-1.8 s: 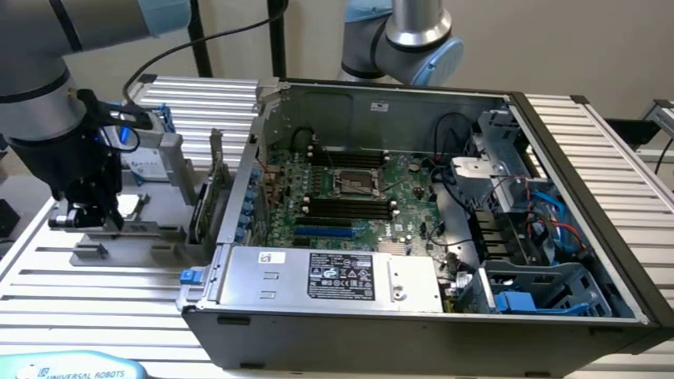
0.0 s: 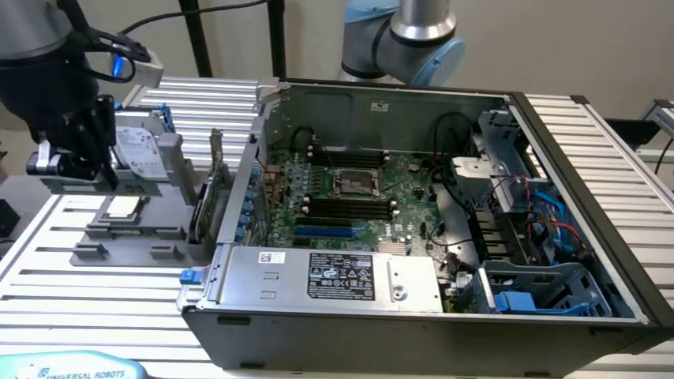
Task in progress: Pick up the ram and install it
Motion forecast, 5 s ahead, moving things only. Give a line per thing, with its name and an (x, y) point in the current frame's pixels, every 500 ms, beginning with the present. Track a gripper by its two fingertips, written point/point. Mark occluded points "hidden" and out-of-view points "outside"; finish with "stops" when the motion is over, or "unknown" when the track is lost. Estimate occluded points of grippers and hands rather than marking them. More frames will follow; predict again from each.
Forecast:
green RAM stick: (101, 187) (112, 177) (122, 166) (140, 159) (159, 153) (178, 148) (198, 148) (219, 148) (239, 148) (259, 148) (279, 148)
gripper: (108, 185)/(107, 187) (117, 174)/(116, 176) (131, 164)/(130, 166) (148, 156)/(147, 158) (166, 148)/(166, 150) (186, 145)/(185, 147) (207, 145)/(206, 147) (227, 145)/(226, 147) (247, 145)/(247, 147) (267, 145)/(267, 147) (287, 146)/(287, 148)

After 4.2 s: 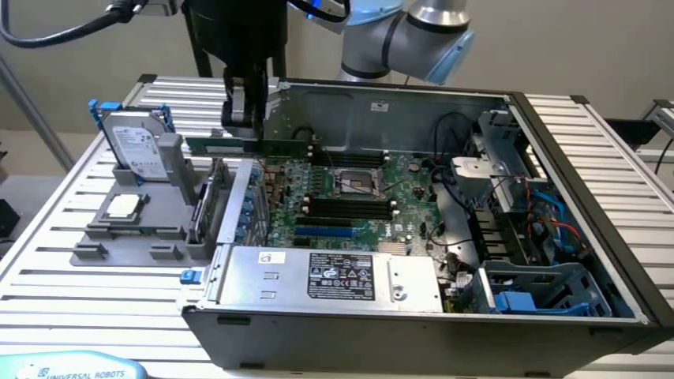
green RAM stick: (247, 147) (267, 148) (288, 149) (308, 151) (326, 153) (341, 154) (342, 149) (344, 145) (348, 145) (353, 147) (357, 149)
gripper: (255, 145)/(255, 147) (275, 145)/(275, 147) (295, 147)/(295, 149) (314, 149)/(314, 151) (332, 151)/(333, 153) (348, 152)/(348, 154) (350, 147)/(350, 149) (350, 143)/(350, 145) (351, 144)/(351, 146) (360, 147)/(360, 148) (365, 148)/(365, 150)

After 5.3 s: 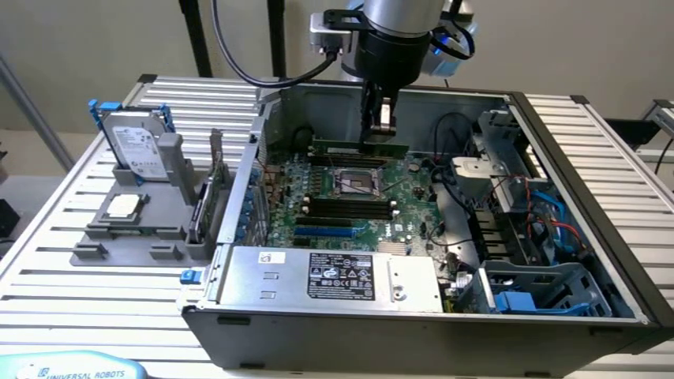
green RAM stick: (360, 149) (360, 150) (360, 150) (360, 150) (360, 152) (359, 157) (358, 161) (357, 166) (356, 172) (355, 177) (355, 182)
gripper: (365, 148)/(365, 150) (365, 148)/(365, 150) (365, 148)/(365, 150) (365, 148)/(365, 150) (365, 150)/(365, 152) (364, 155)/(364, 157) (362, 160)/(362, 162) (361, 165)/(361, 167) (361, 170)/(361, 172) (360, 175)/(360, 176) (359, 180)/(359, 182)

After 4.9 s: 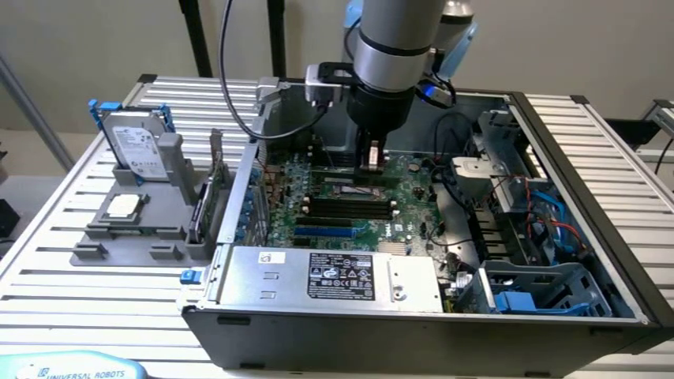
green RAM stick: (355, 181) (354, 185) (353, 188) (353, 192) (352, 195) (352, 199) (351, 202) stops
gripper: (359, 179)/(359, 181) (358, 183)/(358, 185) (357, 186)/(357, 187) (357, 189)/(357, 191) (357, 193)/(357, 195) (356, 197)/(356, 199) (356, 201)/(356, 203) stops

